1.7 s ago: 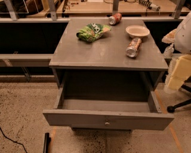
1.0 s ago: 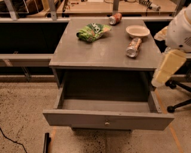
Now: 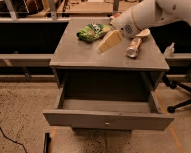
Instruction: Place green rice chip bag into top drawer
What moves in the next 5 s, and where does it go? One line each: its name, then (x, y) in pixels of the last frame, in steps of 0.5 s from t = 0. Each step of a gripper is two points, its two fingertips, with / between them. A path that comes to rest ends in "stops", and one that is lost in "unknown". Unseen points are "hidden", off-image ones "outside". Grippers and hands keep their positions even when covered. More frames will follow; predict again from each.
robot gripper: (98, 51)/(111, 22) (97, 49)/(110, 20) (93, 48)/(110, 19) (87, 44)/(104, 22) (83, 42)/(101, 23) (82, 41)/(99, 23) (80, 40)/(97, 23) (80, 40)/(93, 25) (79, 40)/(92, 25) (83, 36)/(91, 26) (87, 31)/(89, 27)

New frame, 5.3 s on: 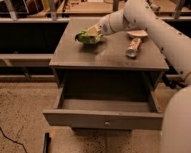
green rice chip bag: (90, 36) (89, 38) (89, 41) (89, 45) (89, 49) (87, 61) (86, 74) (92, 76) (98, 76) (103, 85) (110, 94)
robot gripper: (86, 33)/(88, 29) (85, 36)/(87, 32) (84, 39)/(86, 35) (82, 41)/(85, 37) (81, 43)/(84, 39) (77, 53)/(81, 49) (77, 69)/(81, 65) (81, 79)/(84, 74) (84, 85)/(87, 79) (84, 82)/(88, 77) (77, 77)/(86, 74)

